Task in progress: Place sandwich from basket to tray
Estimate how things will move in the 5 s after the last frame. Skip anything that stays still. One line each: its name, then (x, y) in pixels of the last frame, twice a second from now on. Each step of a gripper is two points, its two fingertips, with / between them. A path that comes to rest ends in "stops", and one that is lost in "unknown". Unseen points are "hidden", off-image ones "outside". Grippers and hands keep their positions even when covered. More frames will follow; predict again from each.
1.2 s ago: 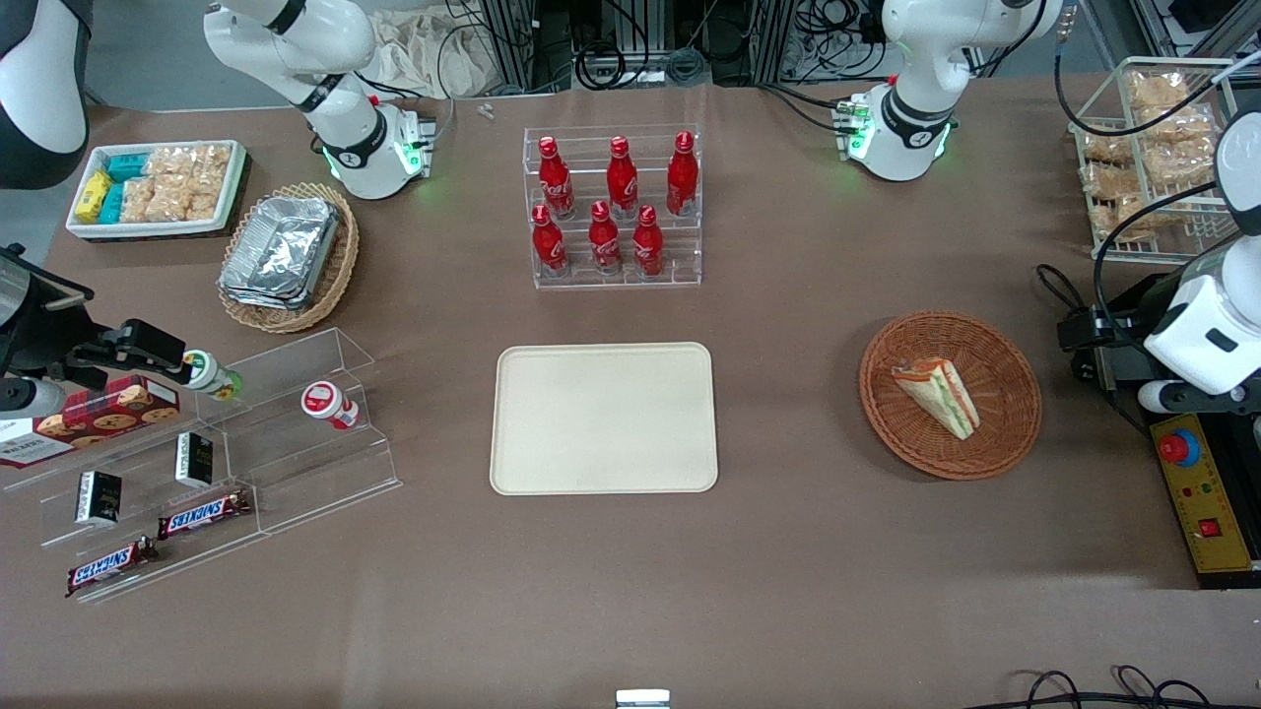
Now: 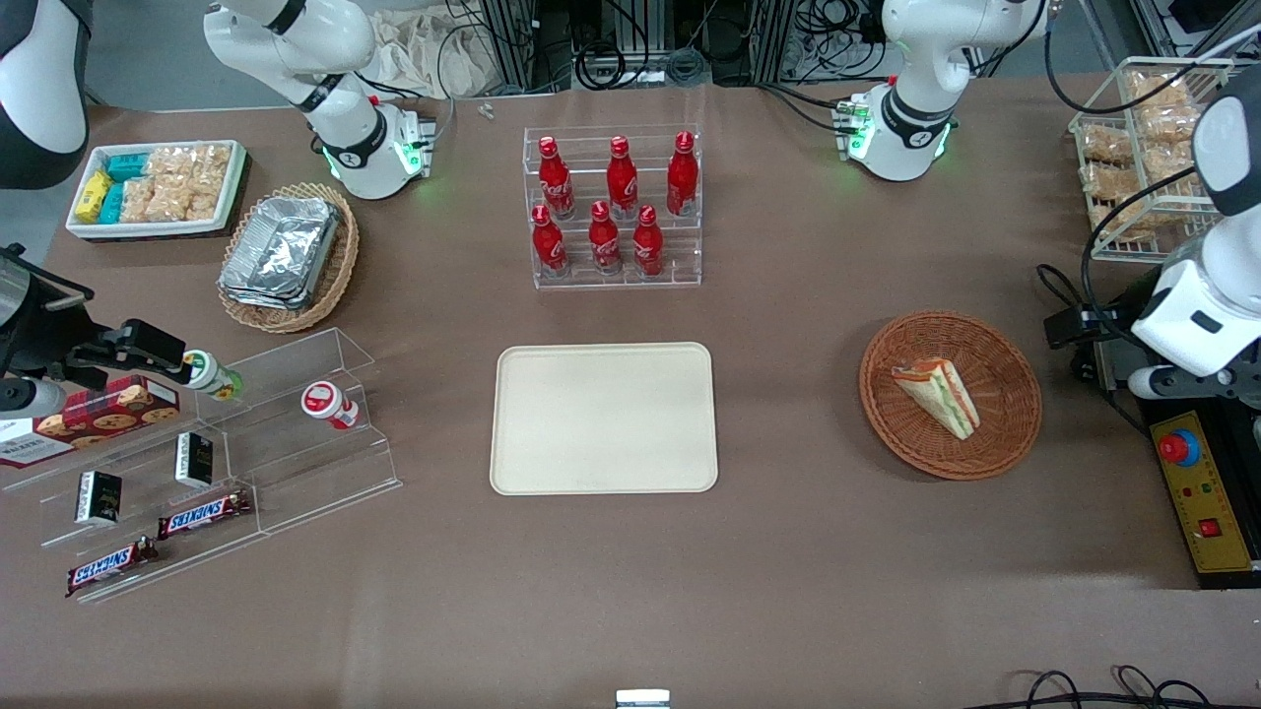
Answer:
triangular sandwich: (940, 394) (940, 394) (940, 394) (940, 394) (940, 394) (929, 384) (914, 372) (900, 359) (790, 373) (681, 389) (677, 400)
gripper: (1053, 344)/(1131, 338) (973, 359)/(1037, 343) (930, 382)/(983, 359) (915, 393)/(961, 367) (922, 387)/(941, 376) (949, 365)/(958, 360) (982, 349)/(989, 346) (901, 332)/(910, 329) (760, 336)/(769, 335) (668, 352)/(675, 353) (673, 373)/(679, 374)

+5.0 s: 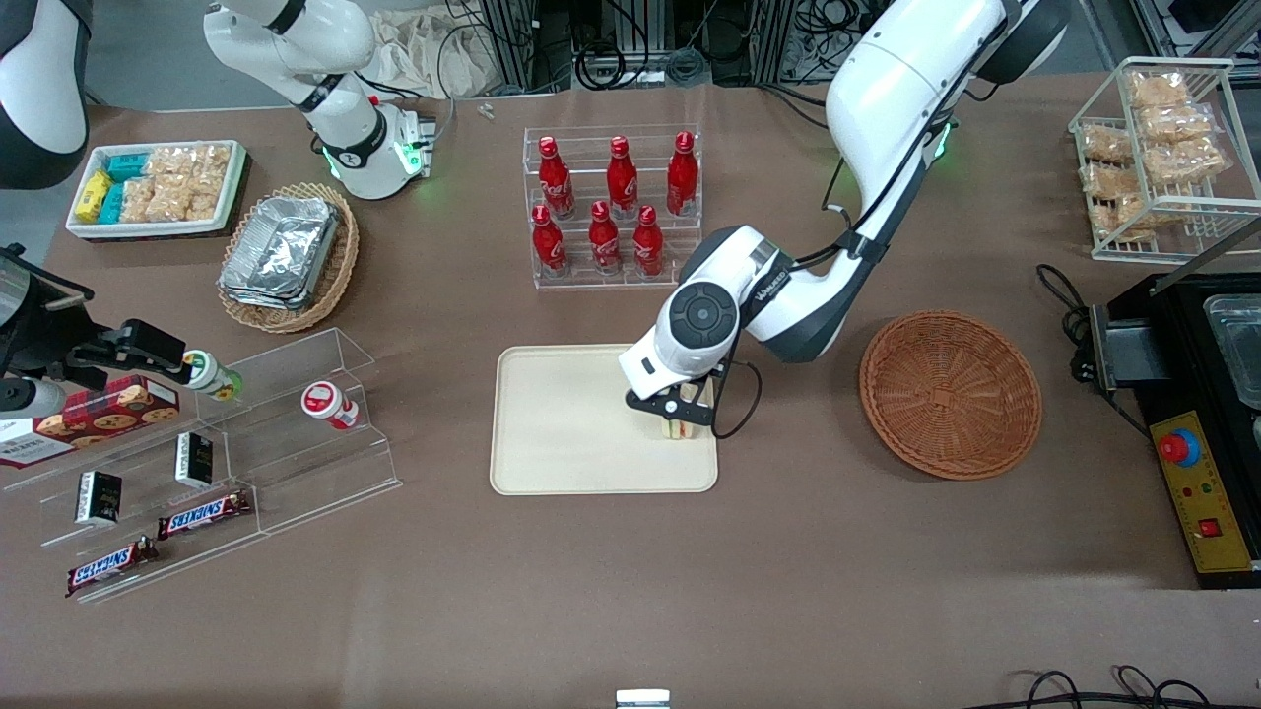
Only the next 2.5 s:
gripper: (673, 371)/(679, 373) (671, 378)/(684, 381) (686, 363)/(740, 371) (822, 329)/(891, 340) (969, 298)/(1047, 309) (1067, 287)/(1154, 288)

